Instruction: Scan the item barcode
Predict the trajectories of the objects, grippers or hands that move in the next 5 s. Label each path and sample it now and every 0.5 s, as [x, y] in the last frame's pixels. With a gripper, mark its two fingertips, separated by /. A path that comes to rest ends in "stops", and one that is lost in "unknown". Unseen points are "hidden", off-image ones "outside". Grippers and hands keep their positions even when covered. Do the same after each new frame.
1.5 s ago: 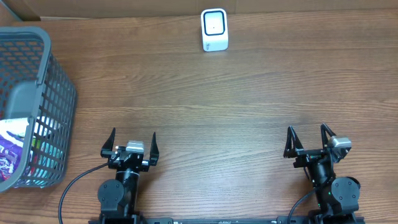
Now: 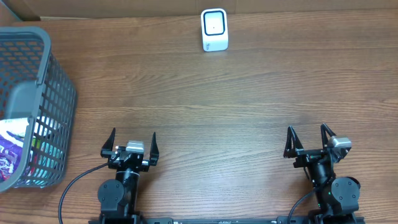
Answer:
robot's left gripper: [118, 129]/[152, 134] [118, 129]/[152, 134] [118, 129]/[152, 134] [118, 129]/[152, 134] [118, 129]/[152, 134] [118, 129]/[152, 134] [118, 128]/[152, 134] [123, 127]/[157, 134] [120, 118]/[156, 129] [127, 84]/[161, 97] [100, 60]/[136, 56]
robot's right gripper: [291, 127]/[322, 125] [291, 127]/[322, 125] [291, 127]/[322, 125] [291, 127]/[322, 125] [291, 127]/[322, 125] [291, 127]/[322, 125] [292, 127]/[322, 125] [290, 128]/[320, 124] [294, 122]/[327, 116] [293, 105]/[327, 101] [271, 94]/[299, 89]

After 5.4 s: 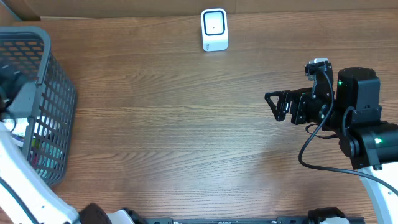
purple packet: [11, 156] [11, 156] [11, 156] [12, 154] [14, 132] [29, 77] [138, 112] [204, 133] stops
robot's left gripper: outside/[14, 74] [8, 154]/[20, 120] [14, 160]/[26, 139] [25, 157]/[25, 157] [14, 129]/[14, 128] [24, 69]/[24, 69] [159, 80]/[159, 80] [227, 99]/[227, 99] [182, 63]/[201, 63] [21, 78]/[51, 56] outside/[7, 88]
robot's right gripper: [269, 97]/[297, 93] [268, 98]/[296, 94] [264, 99]/[291, 97] [264, 100]/[291, 97] [264, 100]/[291, 98] [264, 100]/[291, 98] [265, 99]/[293, 97] [285, 90]/[311, 95] stops

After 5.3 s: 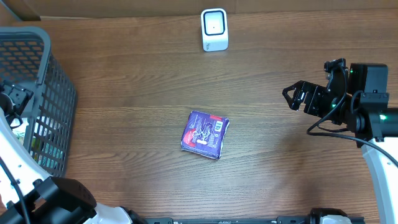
white tube with gold cap: [26, 128] [28, 128] [29, 128] [29, 128] [29, 128] [30, 126] [30, 126] [31, 124] [20, 79] [68, 51] [137, 62]
green pouch: [28, 146] [28, 146] [28, 146] [28, 146] [28, 146] hidden hidden hidden [22, 135] stops
robot's left gripper: [10, 123]/[25, 98] [23, 132]/[36, 108] [31, 130]/[40, 107] [25, 135]/[32, 108] [33, 136]/[39, 112] [40, 136]/[47, 113] [46, 127]/[46, 125] [42, 123]/[42, 123] [0, 81]/[0, 80] [69, 37]/[69, 37] [157, 88]/[158, 88]

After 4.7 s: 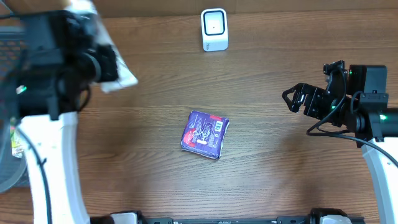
white tube with gold cap: [103, 44] [160, 75] [168, 94] [176, 111] [176, 117] stops
robot's left gripper: [118, 61]/[119, 61] [163, 89]/[163, 90] [177, 121]/[177, 121] [176, 123]/[176, 123] [169, 125]/[180, 126] [140, 67]/[158, 67] [5, 71]/[32, 49] outside outside outside/[9, 112] [3, 136]/[23, 121]

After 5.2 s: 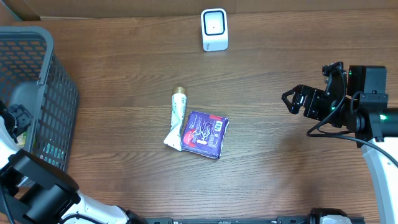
green pouch: [22, 135] [22, 135] [22, 135] [22, 135] hidden hidden [21, 135] [20, 134] [23, 117] hidden [86, 65]
robot's left gripper: [10, 137]/[30, 124] [8, 133]/[26, 123] [3, 131]/[22, 123] [4, 132]/[23, 125] [16, 138]/[33, 133] [13, 139]/[33, 132] [5, 140]/[23, 133] [16, 140]/[19, 139] [26, 124]/[26, 124] [11, 46]/[11, 46] [53, 52]/[53, 52]

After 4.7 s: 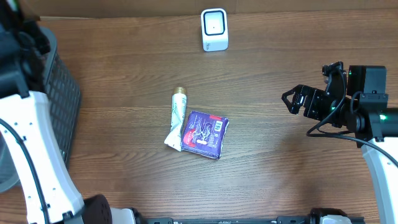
green pouch: hidden [86, 65] [132, 91] [163, 108] [168, 112] stops
robot's left gripper: [14, 34]/[14, 34] [90, 62]/[90, 62] [146, 99]/[147, 99] [161, 111]/[161, 111] [170, 115]/[180, 115] [161, 66]/[173, 67] [28, 64]/[42, 56] outside [4, 143]/[25, 112] [32, 156]/[53, 129] [42, 162]/[62, 137]

